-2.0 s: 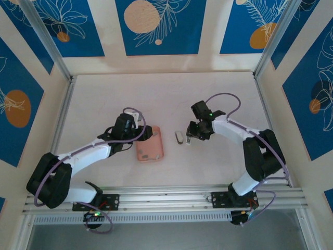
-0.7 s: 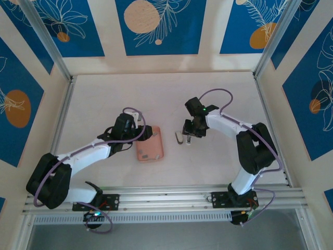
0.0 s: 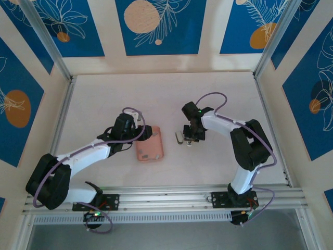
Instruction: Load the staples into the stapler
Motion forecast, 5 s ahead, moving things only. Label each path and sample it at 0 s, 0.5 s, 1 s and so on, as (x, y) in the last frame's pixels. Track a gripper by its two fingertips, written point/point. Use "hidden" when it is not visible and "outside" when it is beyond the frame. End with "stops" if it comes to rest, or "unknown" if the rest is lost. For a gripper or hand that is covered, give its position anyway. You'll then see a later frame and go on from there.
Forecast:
robot's left gripper: (145, 130)/(151, 130) (145, 130)/(151, 130) (145, 130)/(151, 130) (145, 132)/(151, 132) (144, 133)/(151, 133) (144, 134)/(151, 133) (143, 138)/(149, 137) stops

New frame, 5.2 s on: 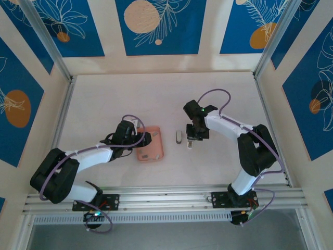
robot's left gripper: (144, 138)/(150, 137) (144, 138)/(150, 137) (144, 138)/(150, 137) (144, 138)/(150, 137) (144, 138)/(150, 137) (145, 135)/(151, 135) (170, 112)/(179, 114) (194, 123)/(201, 128) (195, 133)/(201, 138) (191, 135)/(197, 142) (169, 123)/(178, 127)
robot's right gripper: (193, 138)/(195, 139) (190, 139)/(192, 139) (189, 141)/(192, 141) (190, 142)/(192, 142) (189, 142)/(193, 143) (188, 139)/(194, 139) (205, 133)/(211, 136) (211, 133)/(216, 137) (210, 133)/(215, 138) (204, 135)/(208, 139) (191, 140)/(194, 142)

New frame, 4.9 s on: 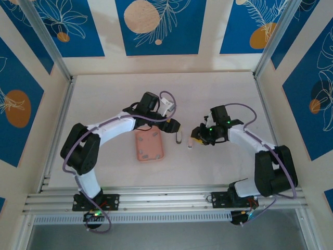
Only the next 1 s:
robot's left gripper: (173, 123)/(181, 128) (161, 120)/(171, 123) (103, 117)/(122, 117)
robot's right gripper: (192, 137)/(195, 139) (191, 142)/(194, 144) (204, 116)/(219, 121)

